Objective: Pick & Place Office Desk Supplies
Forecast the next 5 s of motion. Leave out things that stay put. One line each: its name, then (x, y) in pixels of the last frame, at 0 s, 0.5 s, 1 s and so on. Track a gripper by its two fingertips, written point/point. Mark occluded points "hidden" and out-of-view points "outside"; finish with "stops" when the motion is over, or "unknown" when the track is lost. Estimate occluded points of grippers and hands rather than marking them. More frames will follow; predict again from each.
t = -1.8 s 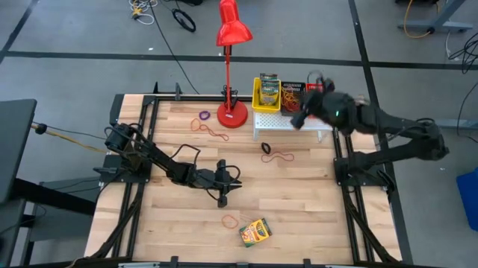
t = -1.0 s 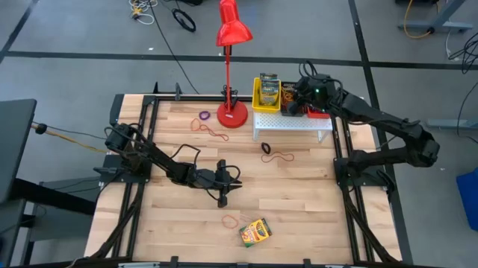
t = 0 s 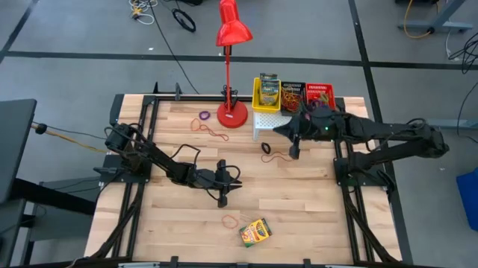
small orange rubber band: (196, 125) (196, 125) (196, 125) (196, 125) hidden hidden hidden (241, 159) (251, 166) (253, 163) (267, 143)
robot's left gripper: (242, 183)/(242, 186) (242, 182)/(243, 185) (248, 173)/(248, 176) (214, 143)/(214, 143) (194, 128)/(197, 131) (194, 128)/(196, 131) (207, 139)/(207, 139) (242, 164)/(242, 164) (251, 168)/(251, 168) (250, 171)/(250, 171) (245, 162)/(246, 168)
robot's right gripper: (274, 129)/(274, 129) (267, 157)/(267, 157) (277, 180)/(277, 180) (282, 177)/(282, 176) (282, 176)/(282, 176) (282, 176)/(282, 176) (282, 177)/(282, 176) (281, 175)/(281, 172) (264, 173)/(266, 164) (251, 166)/(251, 163) (255, 158)/(256, 158)

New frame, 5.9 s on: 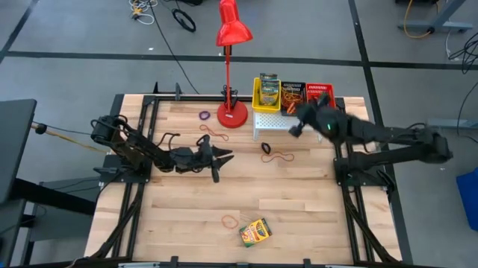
small orange rubber band: (292, 107) (292, 101) (291, 98) (294, 98) stops
robot's left gripper: (232, 152)/(234, 156) (232, 153)/(234, 157) (232, 153)/(234, 157) (232, 154)/(234, 158) (233, 157)/(234, 161) (233, 159)/(234, 163) (233, 163)/(234, 165) (232, 171)/(232, 172) stops
robot's right gripper: (293, 103)/(293, 103) (294, 92)/(295, 91) (295, 93)/(304, 86) (299, 98)/(307, 93) (299, 101)/(305, 98) (299, 99)/(302, 97) (293, 133)/(293, 133) (285, 159)/(286, 155) (281, 159)/(285, 151) (283, 158)/(283, 158) (283, 155)/(283, 155)

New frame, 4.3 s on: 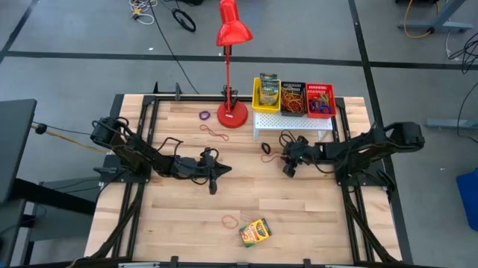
long red rubber band: (278, 157) (278, 159) (283, 141) (289, 110) (291, 98) stops
robot's left gripper: (231, 168)/(232, 169) (231, 168)/(231, 169) (231, 169)/(231, 169) (231, 170)/(231, 171) (231, 171)/(231, 172) (230, 166)/(230, 166) (232, 162)/(232, 163) (233, 177)/(233, 177) (210, 137)/(211, 139) (204, 121)/(208, 124) (214, 126)/(217, 130)
robot's right gripper: (282, 158)/(284, 154) (282, 162)/(282, 161) (288, 131)/(288, 131) (304, 84)/(304, 84) (298, 83)/(298, 83) (298, 92)/(303, 87) (291, 144)/(291, 143) (287, 183)/(287, 183) (278, 192)/(278, 192) (276, 191)/(276, 190) (270, 159)/(275, 155)

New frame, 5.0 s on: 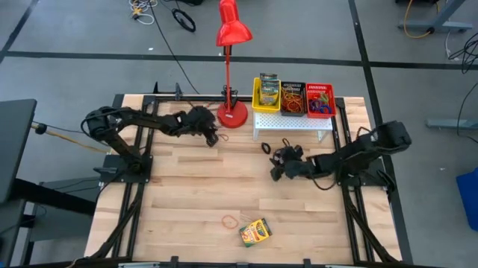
black hair tie: (266, 148) (266, 148) (270, 151) (275, 154) (293, 133) (315, 103) stops
robot's left gripper: (214, 126)/(217, 130) (226, 150)/(226, 150) (227, 153)/(227, 153) (227, 155)/(227, 155) (227, 156)/(227, 157) (228, 157)/(228, 157) (228, 161)/(228, 161) (227, 166)/(227, 166) stops
robot's right gripper: (270, 159)/(275, 155) (264, 153)/(272, 147) (265, 149)/(269, 146) (270, 165)/(271, 164) (307, 123)/(309, 122) (323, 99)/(324, 98) (321, 97)/(330, 93) (315, 113)/(315, 112) (289, 162)/(289, 162) (277, 211)/(277, 211) (257, 224)/(260, 221)

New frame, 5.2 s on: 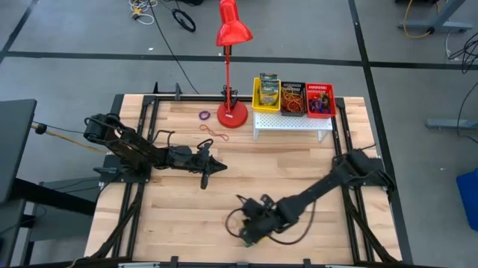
round orange rubber band: (230, 222) (230, 222) (230, 222) (230, 222) (231, 221) (232, 221) (232, 221) (232, 221) (239, 202) (251, 173) hidden
robot's right gripper: (243, 221)/(247, 216) (235, 220)/(237, 214) (236, 217)/(236, 217) (234, 213)/(234, 212) (232, 220)/(234, 214) (237, 215)/(237, 215) (237, 219)/(238, 216) (235, 219)/(237, 216) (239, 211)/(239, 211) (254, 175)/(254, 175) (298, 100)/(298, 100)

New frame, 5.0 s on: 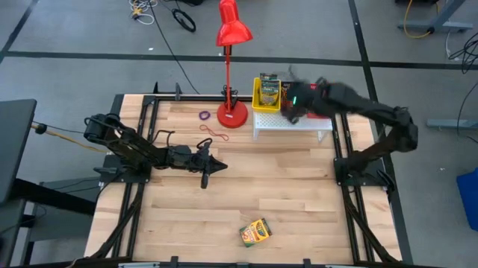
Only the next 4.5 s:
yellow crayon box: (255, 232) (255, 232) (255, 232) (255, 232) (255, 232) (255, 232) (255, 232) (255, 229) (259, 214) (261, 205)
robot's left gripper: (228, 166)/(228, 167) (228, 166)/(228, 167) (228, 166)/(228, 167) (228, 166)/(228, 166) (227, 166)/(227, 167) (228, 166)/(228, 166) (224, 181)/(224, 182) (224, 182)/(224, 182) (224, 182)/(224, 182) (228, 187)/(228, 192)
robot's right gripper: (298, 100)/(298, 100) (302, 89)/(303, 89) (296, 89)/(298, 87) (295, 103)/(298, 101) (276, 155)/(276, 155) (271, 188)/(272, 187) (263, 225)/(267, 219) (261, 229)/(263, 226) (268, 219)/(268, 219) (266, 195)/(266, 195)

